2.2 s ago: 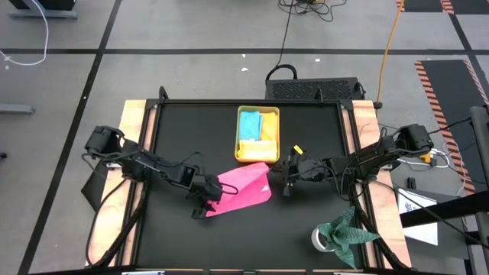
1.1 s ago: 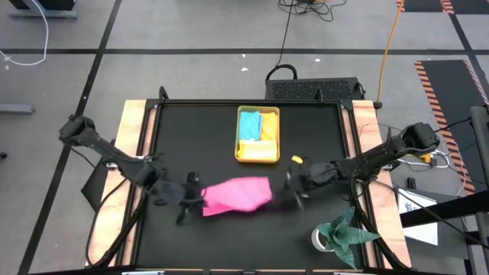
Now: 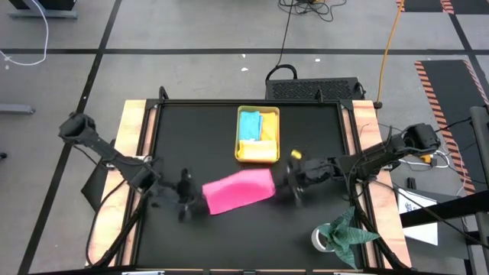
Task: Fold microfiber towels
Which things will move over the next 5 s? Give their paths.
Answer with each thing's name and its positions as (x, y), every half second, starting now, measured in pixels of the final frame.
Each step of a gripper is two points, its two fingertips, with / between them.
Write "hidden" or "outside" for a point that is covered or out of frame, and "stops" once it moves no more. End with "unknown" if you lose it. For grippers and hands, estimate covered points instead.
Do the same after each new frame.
pink microfiber towel: (239, 192) (241, 203) (240, 206) (241, 200) (241, 203) (241, 204) (241, 202) (241, 195) (242, 201) stops
left gripper: (204, 196)/(204, 194) (204, 197)/(204, 195) (206, 186)/(206, 183) (207, 197)/(208, 195) (210, 219)/(211, 217) (208, 212)/(209, 210) (207, 199)/(207, 196) (209, 192)/(210, 189) (212, 215)/(213, 212) (212, 223)/(213, 219) (213, 225)/(213, 222)
right gripper: (274, 187)/(274, 189) (276, 189)/(277, 191) (271, 172)/(271, 174) (274, 182)/(275, 184) (278, 201)/(278, 203) (273, 193)/(274, 195) (267, 178)/(267, 180) (270, 176)/(270, 178) (273, 195)/(274, 198) (275, 201)/(276, 203) (277, 205)/(278, 208)

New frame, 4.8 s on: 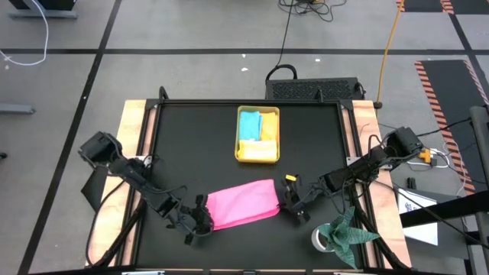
pink microfiber towel: (242, 204) (242, 204) (244, 206) (249, 206) (254, 207) (258, 209) (252, 209) (245, 209) (243, 207) (238, 209) (237, 207)
left gripper: (212, 228)/(212, 224) (214, 221)/(215, 218) (212, 225)/(215, 209) (216, 223)/(218, 208) (215, 218)/(217, 204) (214, 213)/(215, 199) (213, 215)/(215, 201) (211, 216)/(215, 203) (215, 220)/(219, 212) (222, 232)/(222, 226) (220, 233)/(222, 224)
right gripper: (277, 205)/(277, 207) (278, 206)/(280, 209) (275, 206)/(278, 210) (280, 202)/(282, 205) (277, 204)/(280, 206) (275, 206)/(277, 208) (266, 196)/(269, 198) (258, 185)/(260, 188) (265, 191)/(267, 194) (265, 204)/(266, 211) (252, 207)/(254, 216)

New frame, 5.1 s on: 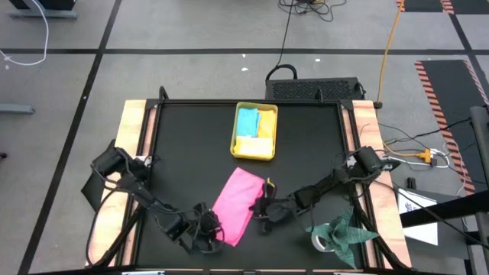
pink microfiber towel: (238, 206) (244, 207) (251, 207) (251, 207) (251, 207) (252, 211) (254, 220) (254, 220) stops
left gripper: (219, 232)/(222, 223) (225, 244)/(227, 235) (230, 256)/(232, 247) (241, 241)/(242, 234) (247, 220)/(245, 214) (244, 209)/(242, 203) (240, 209)/(240, 204) (239, 212)/(238, 209) (233, 214)/(233, 210) (234, 216)/(234, 213) (234, 220)/(234, 217)
right gripper: (249, 208)/(251, 216) (256, 214)/(257, 225) (264, 220)/(263, 234) (270, 227)/(264, 238) (262, 225)/(256, 234) (265, 231)/(260, 238) (266, 238)/(263, 243) (256, 222)/(255, 226) (249, 203)/(249, 207) (251, 208)/(251, 211) (251, 211)/(251, 214)

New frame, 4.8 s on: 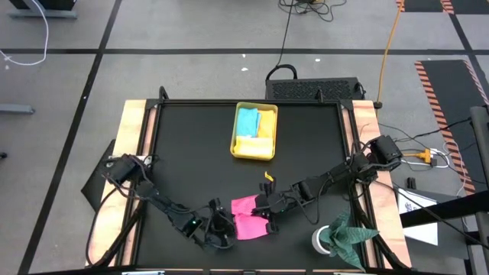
left gripper: (235, 218)/(235, 215) (234, 225)/(233, 222) (229, 221)/(229, 218) (230, 221)/(229, 218) (237, 232)/(234, 227) (236, 238)/(233, 230) (233, 236)/(234, 228) (240, 230)/(240, 224) (242, 226)/(241, 219) (237, 230)/(237, 224) (238, 232)/(235, 226)

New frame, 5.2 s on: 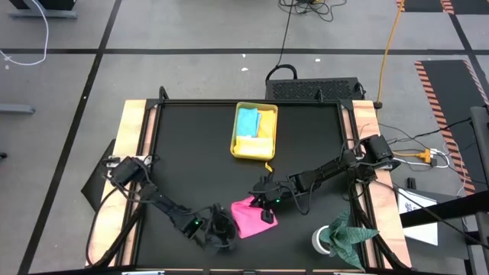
left gripper: (239, 231)/(236, 225) (239, 232)/(237, 226) (239, 234)/(238, 227) (243, 236)/(241, 227) (244, 235)/(243, 228) (247, 237)/(247, 234) (242, 238)/(242, 233) (236, 229)/(234, 224) (232, 220)/(231, 215) (233, 217)/(233, 212) (237, 221)/(236, 213)
right gripper: (249, 203)/(249, 206) (252, 210)/(252, 213) (256, 218)/(255, 221) (262, 224)/(261, 227) (265, 228)/(264, 231) (264, 227)/(263, 230) (261, 223)/(260, 226) (256, 221)/(255, 224) (252, 215)/(252, 218) (251, 206)/(251, 209) (251, 203)/(251, 206)

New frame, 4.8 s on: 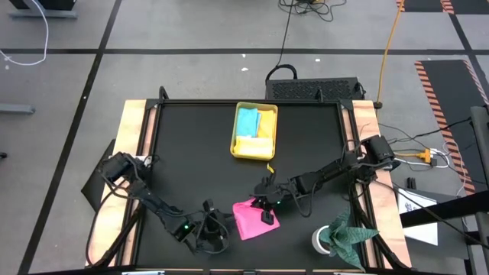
pink microfiber towel: (255, 218) (255, 218) (255, 218) (254, 218) (254, 216) (253, 217) (253, 219) (254, 221) (254, 224) (250, 220) (241, 212)
left gripper: (233, 222)/(232, 214) (243, 218)/(241, 212) (242, 219)/(240, 213) (242, 217)/(240, 211) (243, 220)/(240, 214) (243, 232)/(241, 225) (245, 239)/(245, 231) (248, 238)/(248, 231) (249, 234)/(249, 227) (247, 224)/(246, 218) (241, 212)/(240, 205)
right gripper: (251, 203)/(251, 206) (251, 203)/(251, 206) (253, 202)/(253, 205) (255, 201)/(255, 204) (257, 198)/(258, 202) (262, 212)/(263, 215) (266, 225)/(266, 228) (269, 228)/(268, 235) (273, 229)/(271, 242) (269, 226)/(269, 239) (261, 219)/(263, 228)

